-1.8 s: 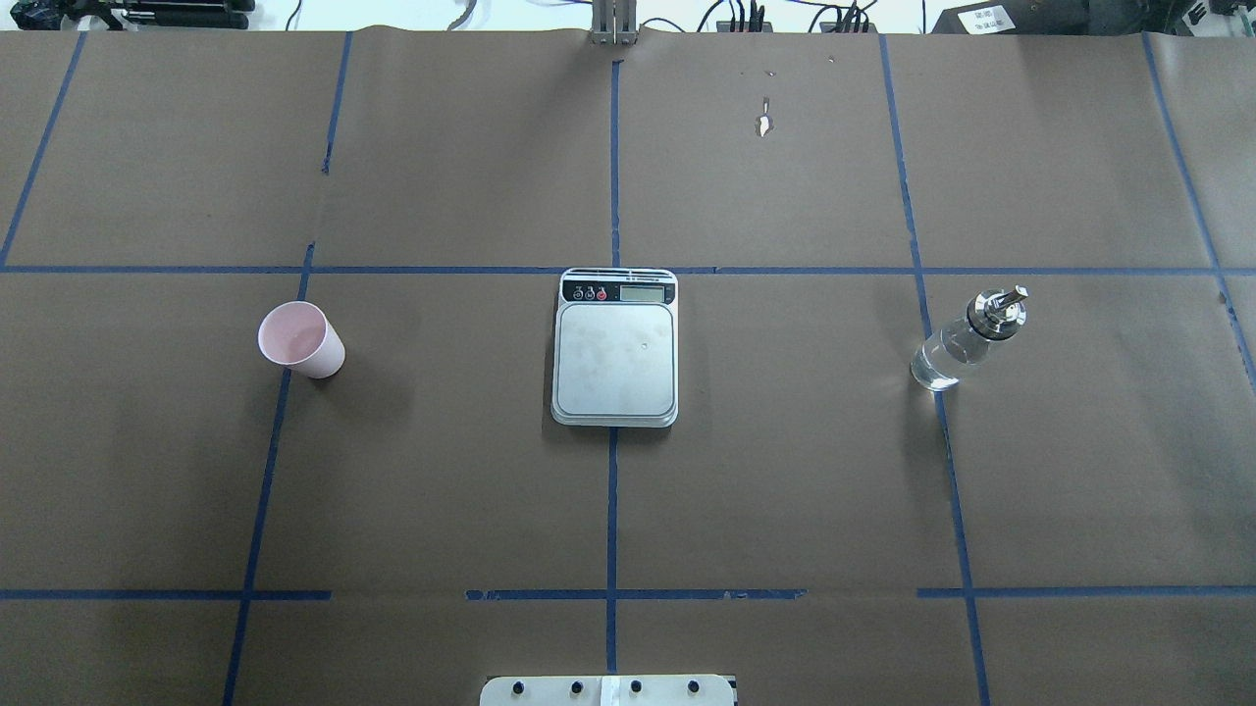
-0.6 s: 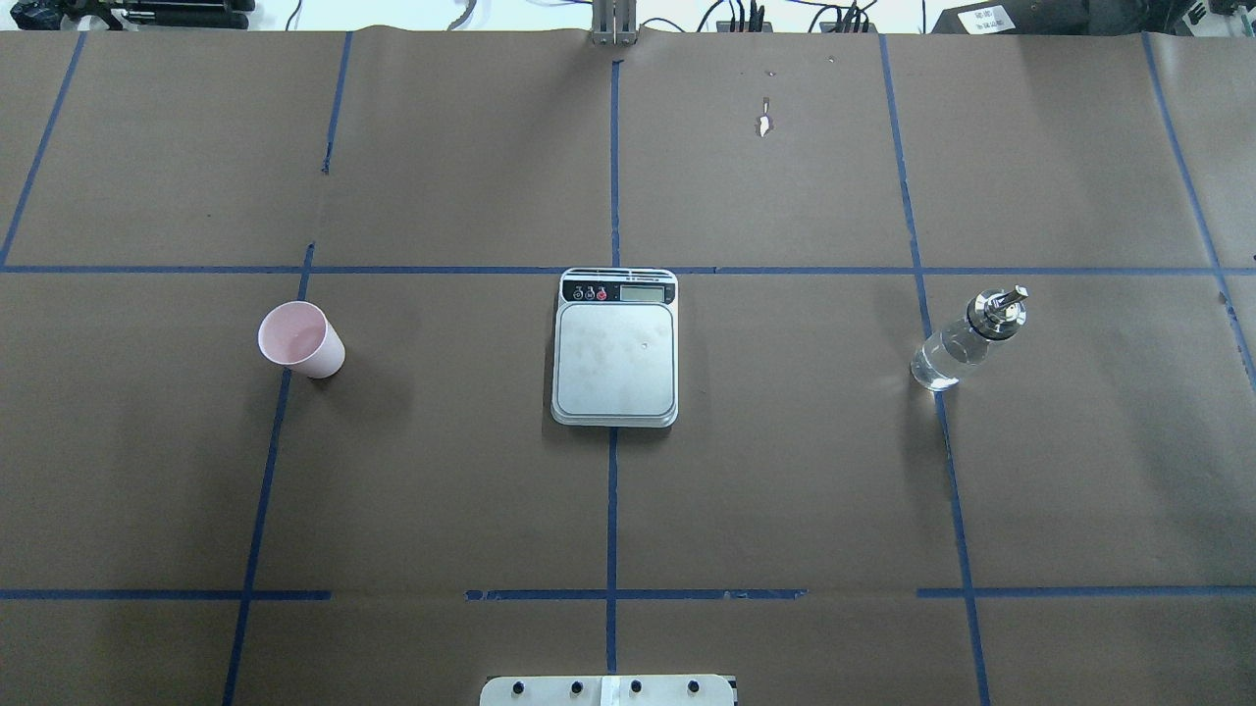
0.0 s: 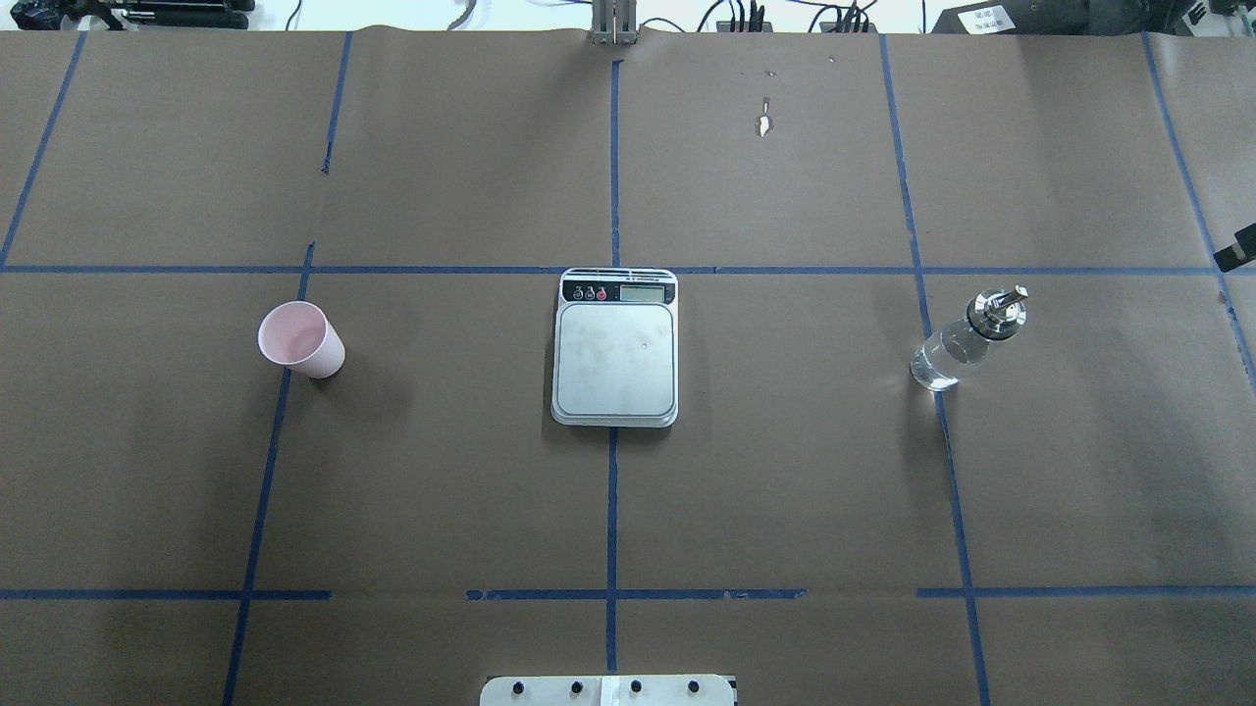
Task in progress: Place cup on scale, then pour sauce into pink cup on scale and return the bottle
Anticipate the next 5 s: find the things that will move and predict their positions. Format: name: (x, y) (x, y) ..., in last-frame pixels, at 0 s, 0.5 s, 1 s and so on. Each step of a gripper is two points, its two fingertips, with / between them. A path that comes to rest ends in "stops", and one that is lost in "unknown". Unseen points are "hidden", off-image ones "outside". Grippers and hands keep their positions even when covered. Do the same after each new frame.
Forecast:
pink cup: (302, 339) (302, 339) (302, 339) (302, 339) (302, 339) (302, 339) (302, 339) (330, 324) (381, 297) (509, 314) (578, 312)
robot's left gripper: outside outside outside/(45, 226) (140, 294)/(214, 299) (192, 316)/(265, 321) (220, 326)/(286, 331) (245, 337)/(295, 342) (278, 339)/(283, 340) (340, 301)/(343, 301) (476, 317)/(478, 317) (553, 306)/(556, 306)
robot's right gripper: (1222, 263)/outside (1151, 232)/(1214, 232) (1135, 244)/(1196, 246) (1139, 249)/(1200, 253) (1140, 243)/(1201, 247) (1142, 243)/(1204, 247) (1143, 243)/(1205, 246) (1143, 243)/(1205, 246) (1139, 235)/(1202, 237) (1131, 212)/(1189, 213) (1128, 209)/(1188, 208)

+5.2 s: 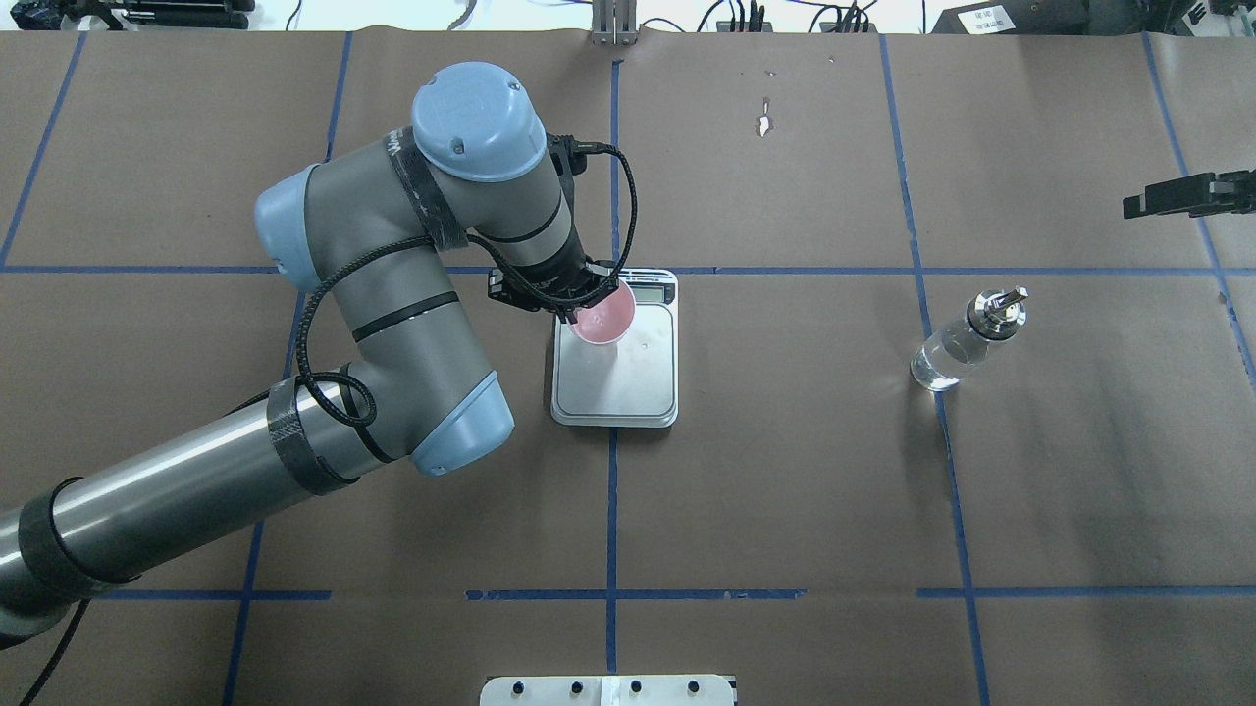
robot's left gripper: (566, 310)/(569, 310) (581, 329)/(583, 329) (578, 335)/(588, 335) (559, 328)/(615, 325) (451, 295)/(513, 290) (257, 239)/(318, 246) (128, 205)/(192, 221) (121, 202)/(188, 218) (125, 205)/(192, 221) stops
robot's right gripper: (1128, 208)/(1188, 207) (1129, 207)/(1190, 206) (1129, 208)/(1191, 207) (1130, 209)/(1192, 206) (1136, 209)/(1196, 203) (1148, 252)/(1203, 244) (1189, 319)/(1243, 307) (1138, 347)/(1198, 338) (1064, 406)/(1126, 392) (985, 419)/(1052, 402) (950, 397)/(1021, 387)

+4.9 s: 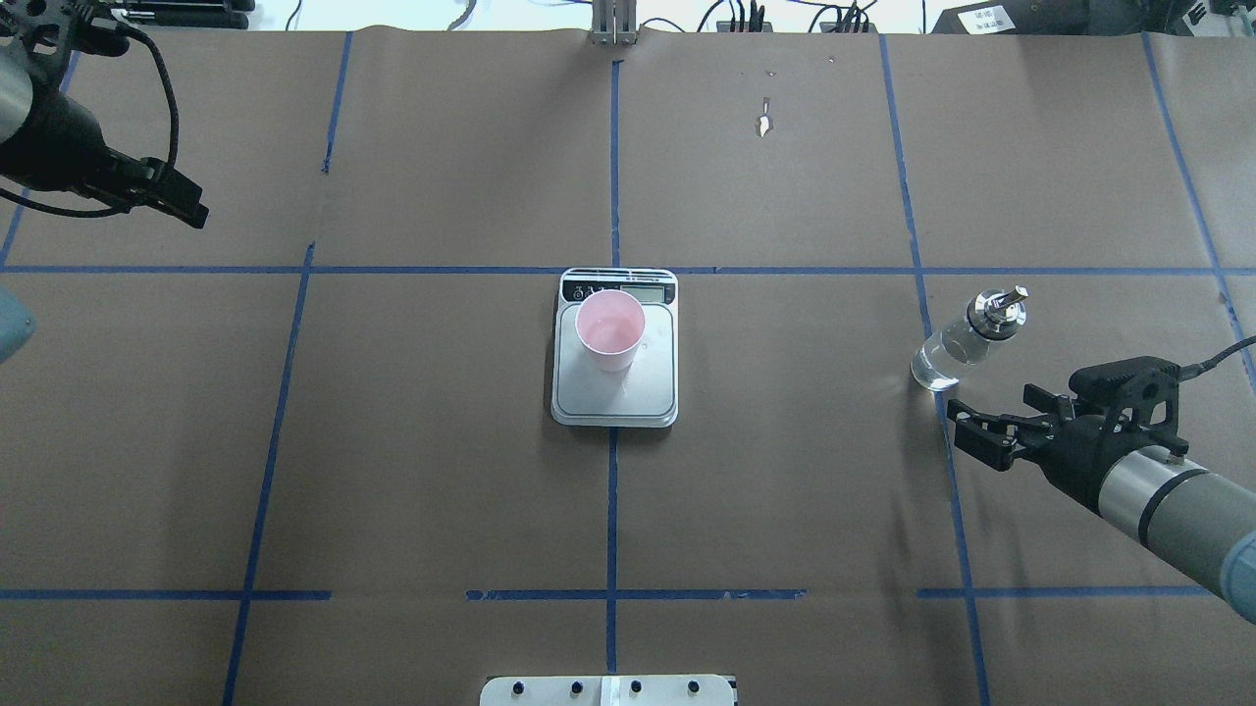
robot's right gripper: (952, 403)/(1022, 390) (948, 373)/(1018, 371) (943, 368)/(1014, 367) (929, 366)/(1000, 364) (927, 360)/(999, 358) (916, 353)/(986, 352) (913, 352)/(984, 351) (915, 350)/(986, 349) (918, 350)/(989, 349) (916, 340)/(988, 339) (916, 330)/(987, 329)

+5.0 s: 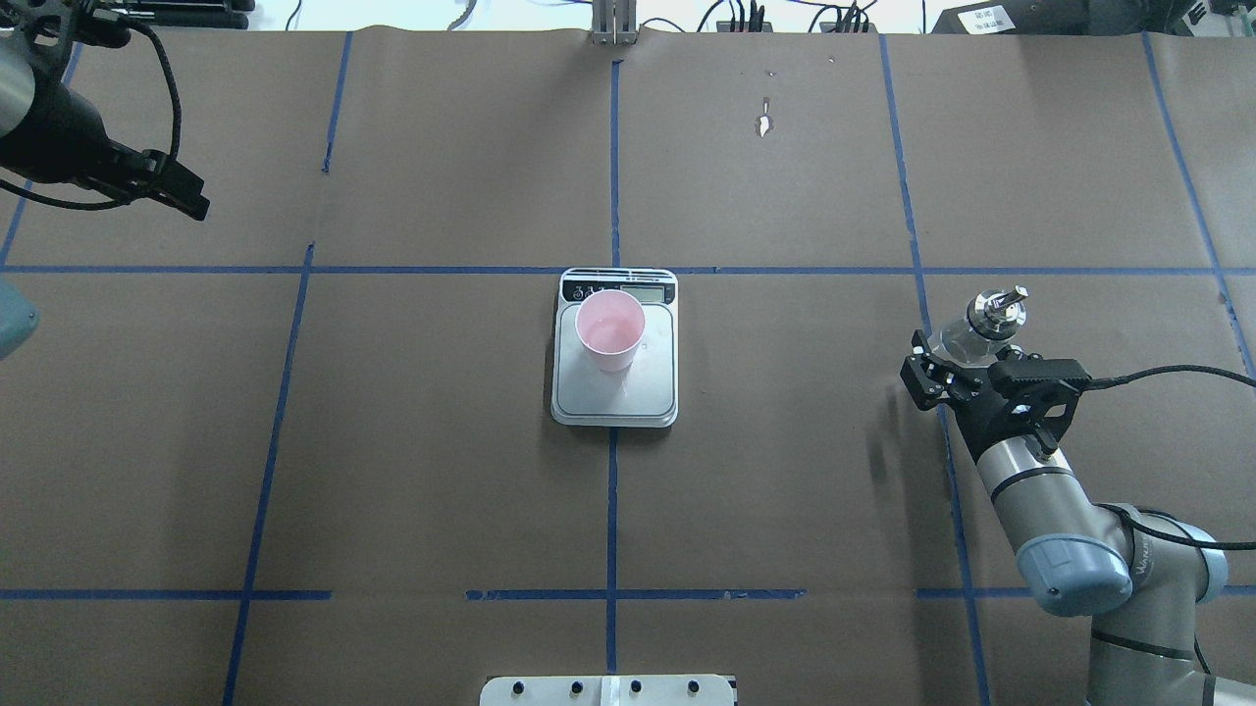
clear glass bottle with metal spout: (966, 343) (959, 340) (965, 335) (967, 314) (914, 309) (864, 297) (800, 277) (772, 260) (772, 252) (762, 261) (754, 267)
robot's right gripper: (915, 329)/(985, 329) (919, 321)/(969, 321) (928, 318)/(976, 319) (923, 294)/(973, 295) (871, 295)/(921, 291) (819, 288)/(873, 276) (744, 287)/(796, 266) (739, 255)/(794, 234) (753, 246)/(804, 218) (751, 263)/(791, 227) (742, 265)/(775, 226)

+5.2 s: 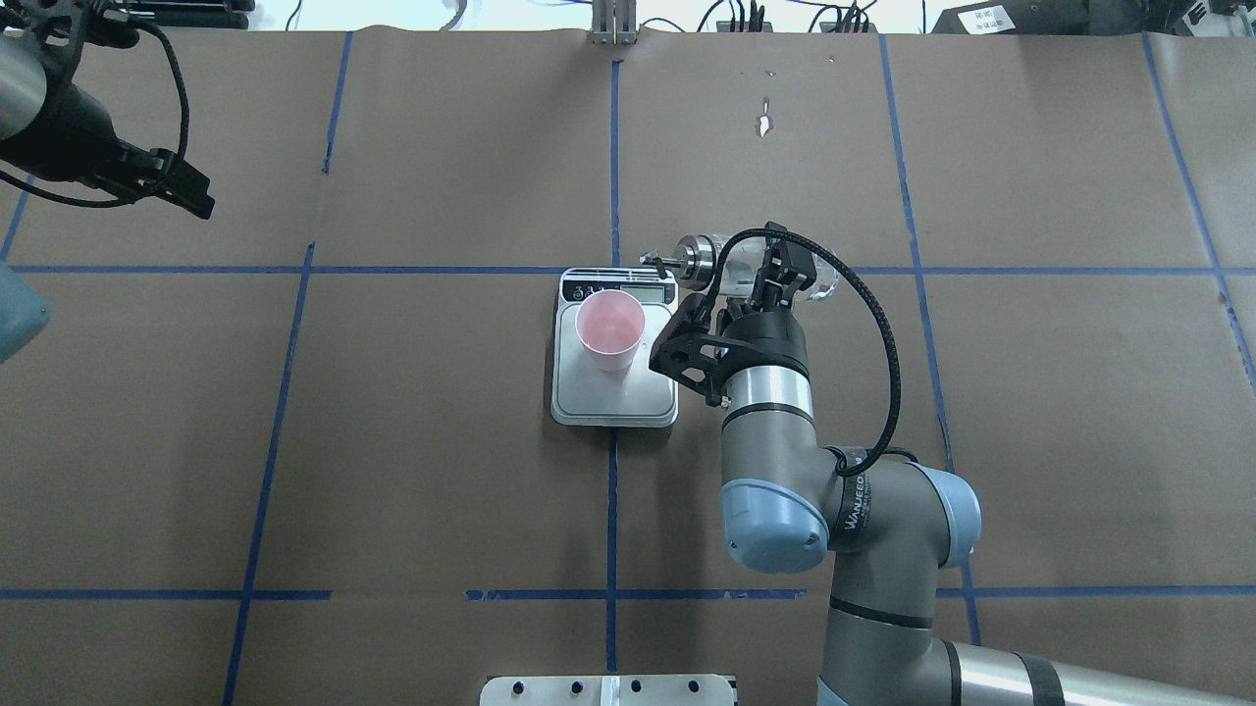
robot's right gripper: (742, 264)/(773, 225) (739, 267)/(766, 228) (740, 264)/(763, 226) (740, 260)/(757, 223) (745, 253)/(754, 216) (748, 247)/(753, 211) (751, 243)/(753, 207) (754, 242)/(755, 207) (747, 234)/(757, 198) (743, 240)/(764, 205) (727, 251)/(764, 217)

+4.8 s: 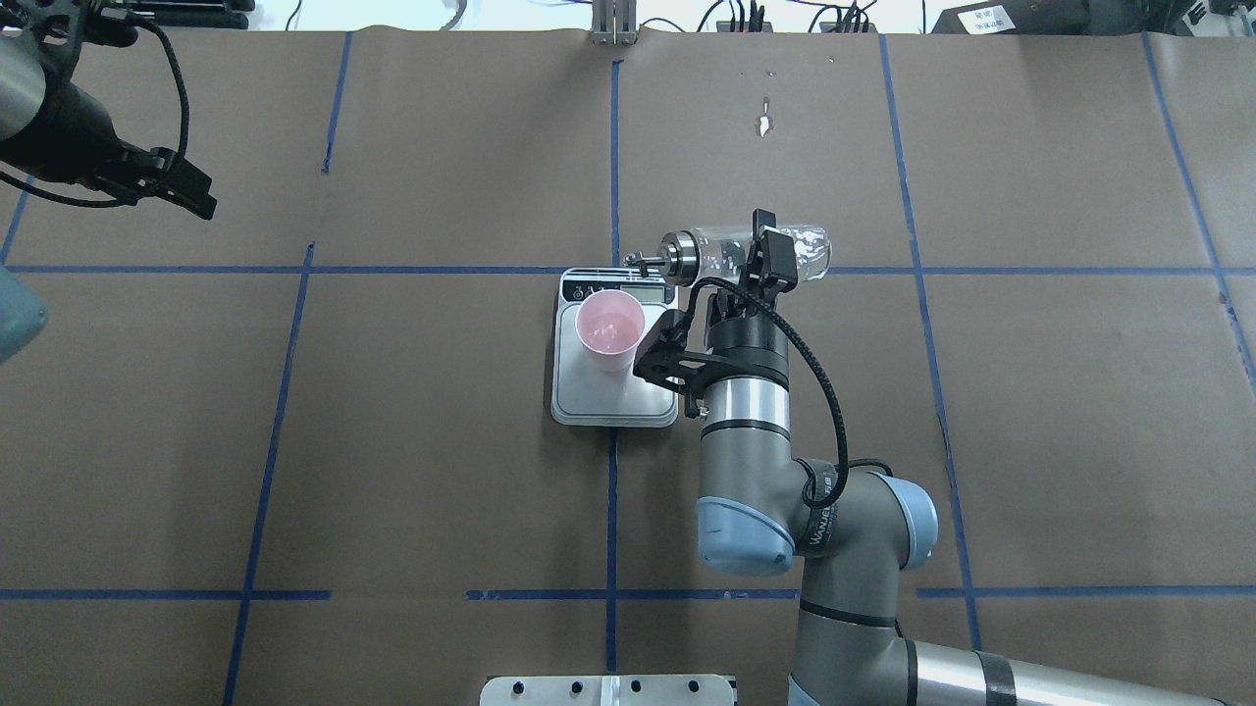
clear glass bottle with metal spout: (740, 255) (749, 264) (785, 273) (847, 289) (888, 303) (914, 311) (920, 314) (924, 318) stops
robot's right gripper: (735, 244)/(763, 210) (727, 262)/(774, 231) (761, 270)/(817, 246) (812, 285)/(870, 271) (854, 294)/(909, 285) (876, 297)/(930, 294) (882, 299)/(936, 297) (886, 301)/(938, 299) (888, 306)/(939, 304) (888, 309)/(939, 307) (882, 314)/(949, 315)

